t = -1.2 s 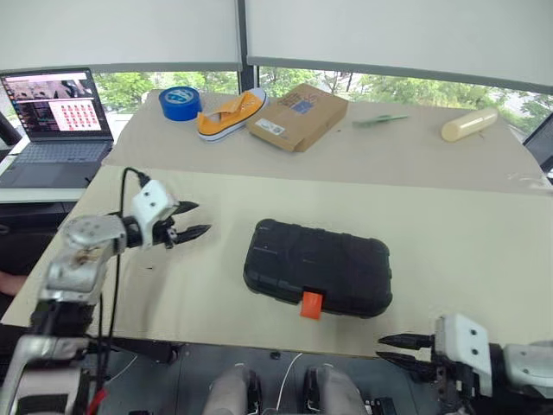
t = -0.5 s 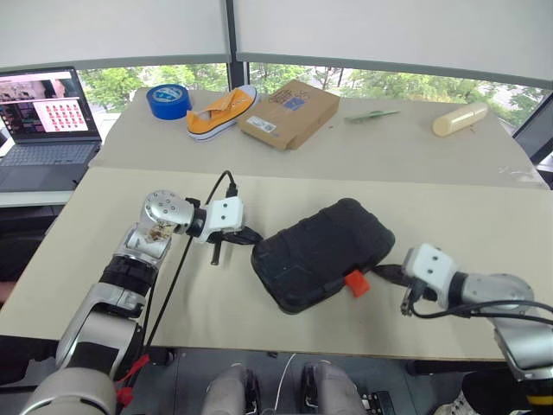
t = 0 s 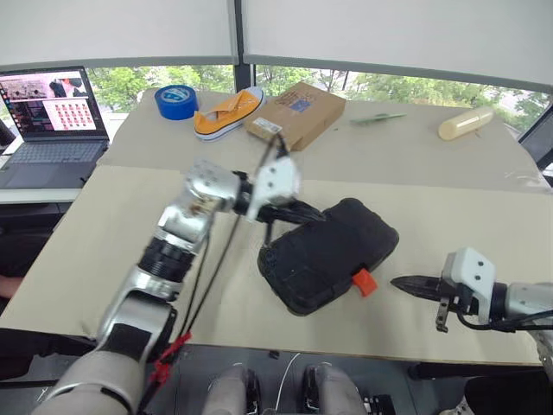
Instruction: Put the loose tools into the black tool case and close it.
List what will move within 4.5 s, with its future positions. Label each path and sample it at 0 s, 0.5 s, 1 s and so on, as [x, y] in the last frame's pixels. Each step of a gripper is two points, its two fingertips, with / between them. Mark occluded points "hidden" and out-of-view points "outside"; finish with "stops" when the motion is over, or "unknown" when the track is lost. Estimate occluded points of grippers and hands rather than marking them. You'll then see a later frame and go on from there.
black tool case with orange latch: [327, 255] [327, 255] [327, 255] [327, 255] [327, 255] [327, 255] [327, 255] [320, 250] [315, 247] [309, 246]
left gripper: [325, 220]/[326, 217] [342, 264]/[343, 261] [340, 260]/[341, 257] [337, 252]/[338, 249] [338, 253]/[339, 250] [340, 254]/[341, 251] [340, 255]/[341, 251] [338, 252]/[339, 248] [343, 253]/[344, 250] [298, 243]/[299, 228]
right gripper: [391, 283]/[391, 281] [378, 294]/[379, 292] [359, 285]/[359, 283] [353, 289]/[353, 287] [359, 278]/[359, 276] [358, 285]/[359, 284] [360, 300]/[361, 298] [349, 281]/[350, 279] [349, 267]/[350, 265] [378, 270]/[385, 256]

